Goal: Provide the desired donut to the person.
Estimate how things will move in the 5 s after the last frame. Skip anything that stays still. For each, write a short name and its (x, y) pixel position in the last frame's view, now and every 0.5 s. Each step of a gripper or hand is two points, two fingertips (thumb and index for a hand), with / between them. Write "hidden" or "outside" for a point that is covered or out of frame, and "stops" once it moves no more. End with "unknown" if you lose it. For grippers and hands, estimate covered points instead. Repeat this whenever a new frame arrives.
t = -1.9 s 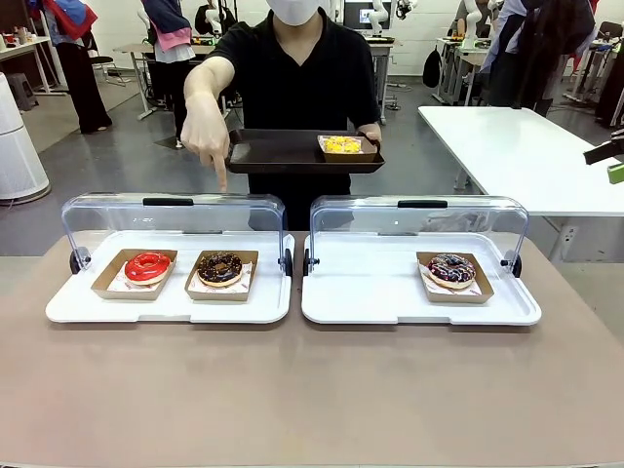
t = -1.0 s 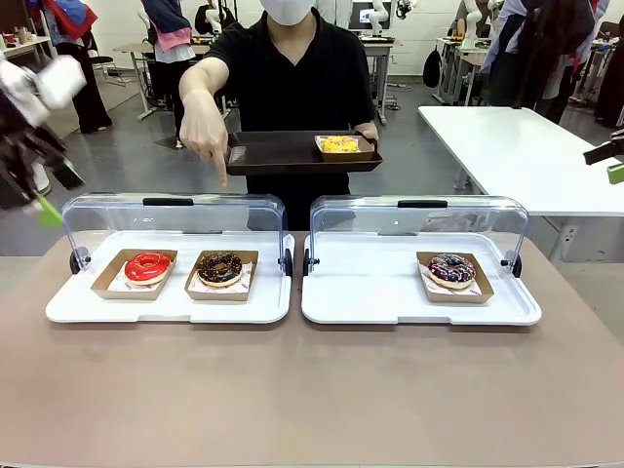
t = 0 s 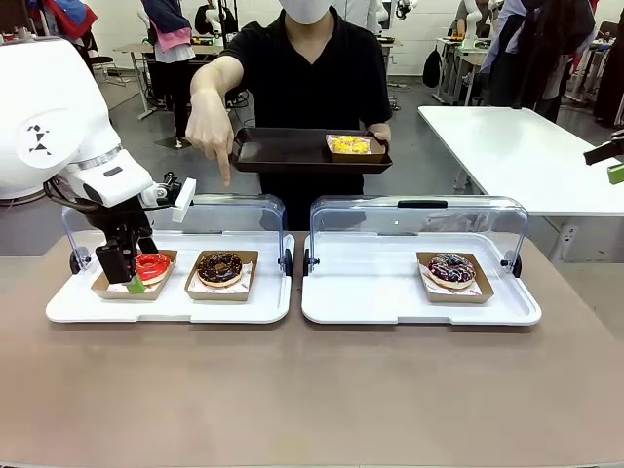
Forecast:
robot's left gripper: (139, 293)/(153, 257) (138, 293)/(152, 257) (158, 304)/(175, 269) (173, 305)/(190, 275) (176, 305)/(192, 275) (179, 311)/(195, 281) (181, 317)/(196, 288) (183, 316)/(197, 286) (183, 315)/(195, 289) (187, 313)/(194, 294) (190, 308)/(192, 304)

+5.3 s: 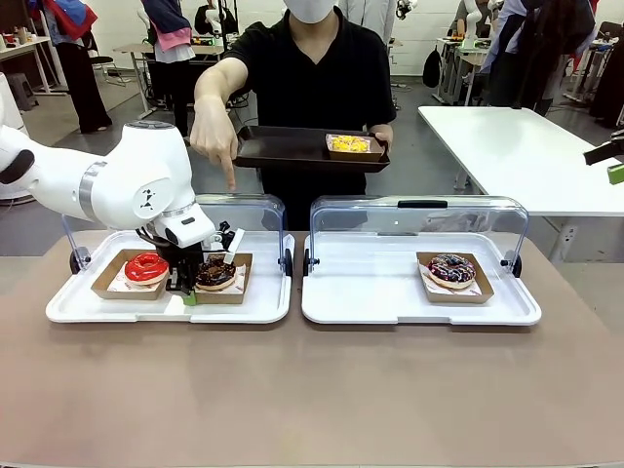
chocolate sprinkle donut in paper box: (217, 277) (210, 282) (197, 252) (191, 217) (192, 211) (194, 213) (210, 189) (230, 161) (251, 132) (255, 141) (252, 156)
black serving tray: (312, 149) (312, 151) (314, 153) (312, 156) (311, 155) (309, 157) (307, 162) (305, 164) stops
yellow donut in paper box: (354, 147) (357, 149) (359, 152) (358, 154) (358, 153) (359, 155) (359, 160) (359, 162) stops
hand on the left: (234, 158)/(232, 190) (239, 134)/(237, 157) (230, 132)/(225, 153) (241, 138)/(231, 156) (240, 139)/(232, 156) (234, 141)/(226, 159) (226, 144)/(219, 165) (220, 147)/(215, 167) stops
hand on the right: (376, 135)/(387, 146) (379, 136)/(389, 148) (381, 138)/(392, 151) (381, 141)/(391, 153) (382, 139)/(393, 153) (385, 139)/(397, 155) (387, 143)/(398, 160) (387, 144)/(399, 161) stops
robot's left gripper: (191, 305)/(191, 304) (185, 304)/(186, 303) (155, 278)/(156, 277) (153, 236)/(154, 235) (154, 236)/(155, 235) (156, 236)/(156, 235) (156, 236)/(156, 235) (174, 190)/(175, 190) (219, 152)/(219, 151) (220, 152)/(221, 152) (219, 176)/(222, 171)

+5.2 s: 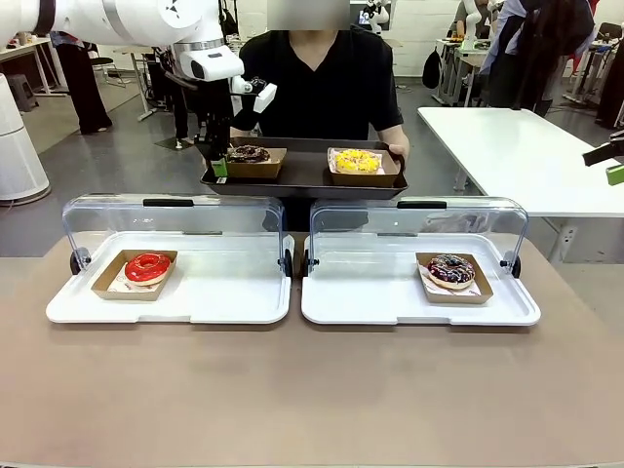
chocolate sprinkle donut in paper box: (252, 162) (248, 160) (244, 161) (239, 162) (237, 161) (235, 160) (242, 155) (277, 149) (340, 140) (407, 139) (467, 138)
black serving tray: (304, 168) (301, 165) (297, 164) (294, 165) (290, 164) (287, 163) (294, 160) (325, 153) (381, 142) (428, 136) (458, 133)
yellow donut in paper box: (362, 166) (358, 163) (354, 162) (350, 162) (347, 162) (344, 160) (350, 157) (376, 149) (421, 134) (455, 124) (464, 117)
hand on the left: (218, 148)/(214, 169) (215, 147)/(209, 167) (210, 147)/(205, 166) (208, 147)/(200, 166) (211, 146)/(197, 165) (210, 145)/(194, 164) (218, 142)/(204, 160) (250, 141)/(241, 160) (305, 137)/(310, 153) (368, 137)/(381, 153) (437, 141)/(449, 151)
hand on the right: (390, 148)/(402, 165) (387, 145)/(398, 162) (383, 144)/(394, 161) (378, 144)/(390, 161) (375, 143)/(387, 161) (373, 143)/(384, 160) (377, 141)/(388, 157) (393, 134)/(408, 144) (432, 121)/(440, 129) (445, 114)/(456, 112) (438, 108)/(451, 105)
robot's left gripper: (221, 177)/(226, 170) (223, 178)/(231, 167) (219, 177)/(233, 158) (217, 172)/(232, 153) (132, 208)/(161, 178) (79, 245)/(110, 211) (80, 241)/(111, 207) (76, 222)/(103, 190) (11, 196)/(45, 165) outside/(12, 172) outside/(15, 172)

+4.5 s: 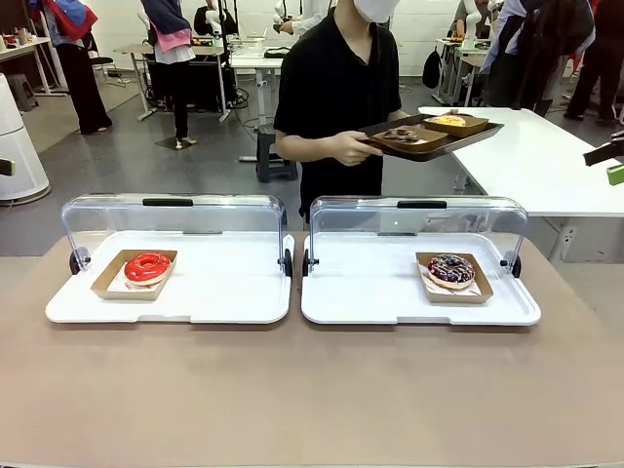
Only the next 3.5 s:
chocolate sprinkle donut in paper box: (407, 139) (467, 138) (506, 151) (538, 173) (557, 178) stops
black serving tray: (428, 136) (458, 133) (488, 142) (518, 163) (535, 170) stops
yellow donut in paper box: (455, 124) (464, 117) (478, 128) (506, 147) (522, 155) stops
hand on the left: (368, 137)/(381, 153) (437, 141)/(449, 151) (489, 160)/(498, 167) (534, 182)/(534, 192) (556, 187)/(556, 198) stops
hand on the right: (445, 114)/(456, 112) (438, 108)/(451, 105) (448, 117)/(461, 115) (469, 136)/(483, 137) (485, 143)/(498, 144) stops

